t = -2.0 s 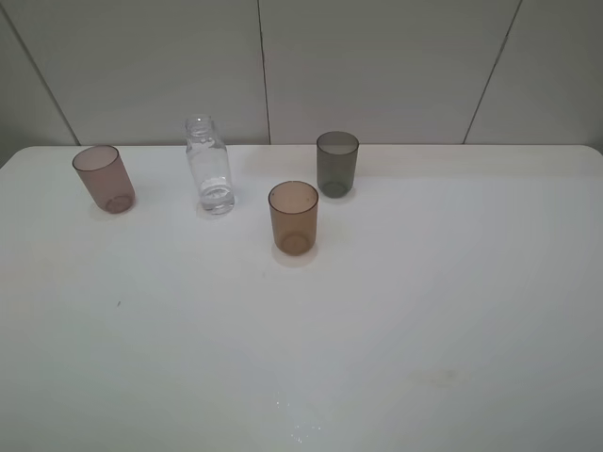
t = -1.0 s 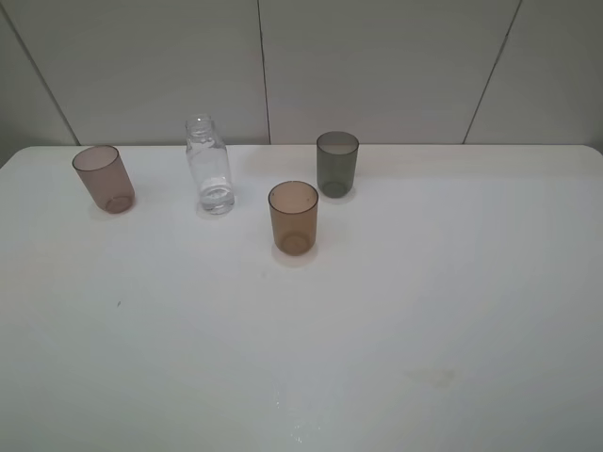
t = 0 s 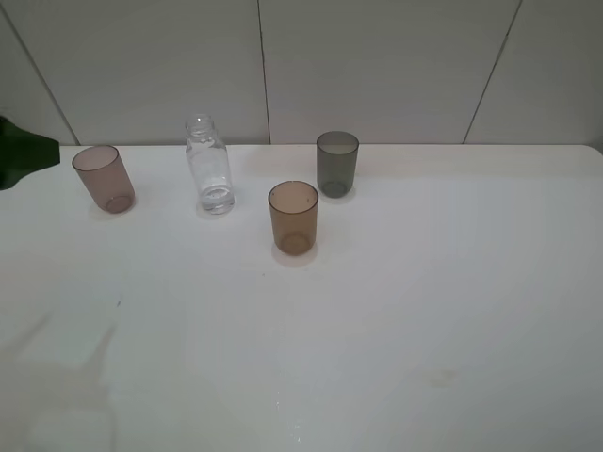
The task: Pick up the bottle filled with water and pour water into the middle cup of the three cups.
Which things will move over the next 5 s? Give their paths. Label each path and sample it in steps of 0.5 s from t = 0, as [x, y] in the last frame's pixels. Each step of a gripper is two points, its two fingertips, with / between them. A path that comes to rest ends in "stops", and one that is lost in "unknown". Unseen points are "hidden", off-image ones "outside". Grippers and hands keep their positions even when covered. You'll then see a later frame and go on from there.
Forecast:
clear plastic bottle: [209, 165] [209, 165] [209, 165] [209, 165] [209, 165] [209, 165] [212, 164] [216, 163] [217, 155] [217, 136] [216, 117]
black robot gripper: [58, 152]/[0, 135] [156, 188]/[82, 175] [192, 207]/[117, 195] [214, 191]/[142, 180] [229, 176]/[162, 169] [241, 168]/[176, 161] [243, 168]/[186, 160] [244, 170]/[195, 162] [244, 164]/[199, 156] [244, 148]/[198, 138] [244, 133]/[196, 120]

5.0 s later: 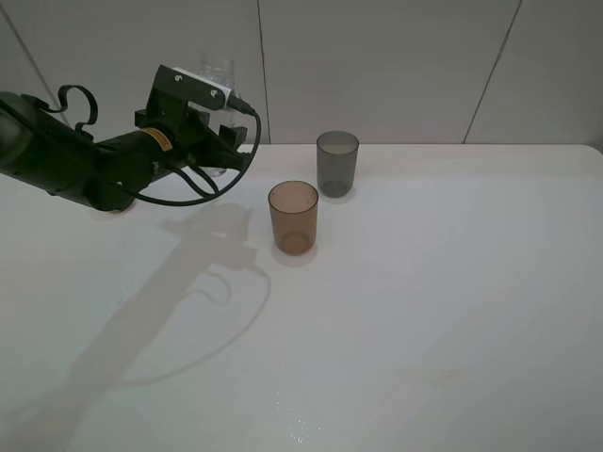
clear plastic bottle: [216, 117] [205, 122] [193, 139] [182, 162] [174, 170] [177, 172] [180, 174] [187, 178] [198, 181] [202, 177] [204, 170]
black robot gripper: [244, 133]/[196, 120] [226, 144]/[183, 120] [207, 164]/[171, 130] [191, 188]/[163, 146] [183, 196]/[160, 152] [187, 198]/[169, 151] [190, 200]/[177, 151] [196, 205]/[187, 153] [205, 208]/[200, 155] [208, 204]/[207, 152] [208, 199]/[211, 146]

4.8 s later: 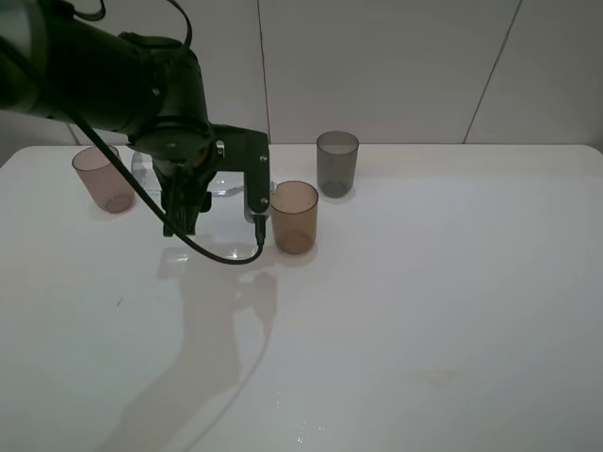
clear plastic bottle: [202, 173] [207, 166] [208, 161] [209, 157] [209, 151] [213, 145] [222, 139] [230, 133] [238, 128] [245, 124] [248, 128]
black robot gripper: [206, 202]/[208, 149] [209, 195]/[216, 142] [208, 192]/[218, 139] [206, 188]/[221, 136] [203, 184]/[222, 132] [207, 176]/[228, 126] [212, 171]/[238, 122] [218, 167]/[248, 118] [223, 162]/[258, 116] [227, 156]/[264, 113] [230, 160]/[267, 116]

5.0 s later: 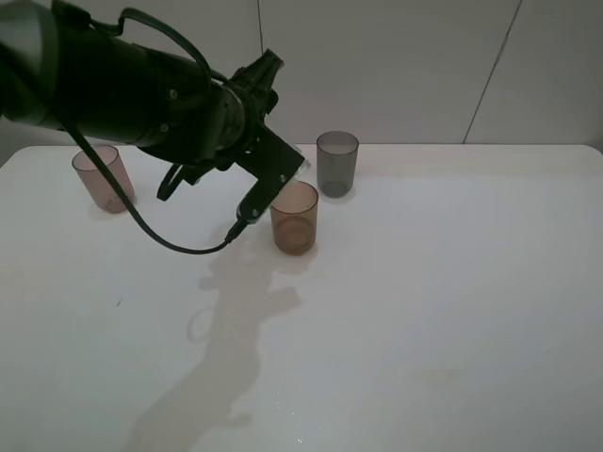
clear plastic bottle: [248, 128] [234, 128] [200, 111] [187, 120] [217, 142] [218, 158] [218, 175] [216, 179] [211, 185] stops
black robot gripper: [230, 160]/[267, 116] [250, 159]/[231, 111] [229, 127]/[182, 109] [214, 129]/[167, 116] [241, 157]/[196, 141] [246, 170]/[198, 160] [246, 185]/[196, 175] [249, 179]/[190, 167] [248, 144]/[182, 126] [216, 92]/[140, 70] [177, 70]/[94, 45]

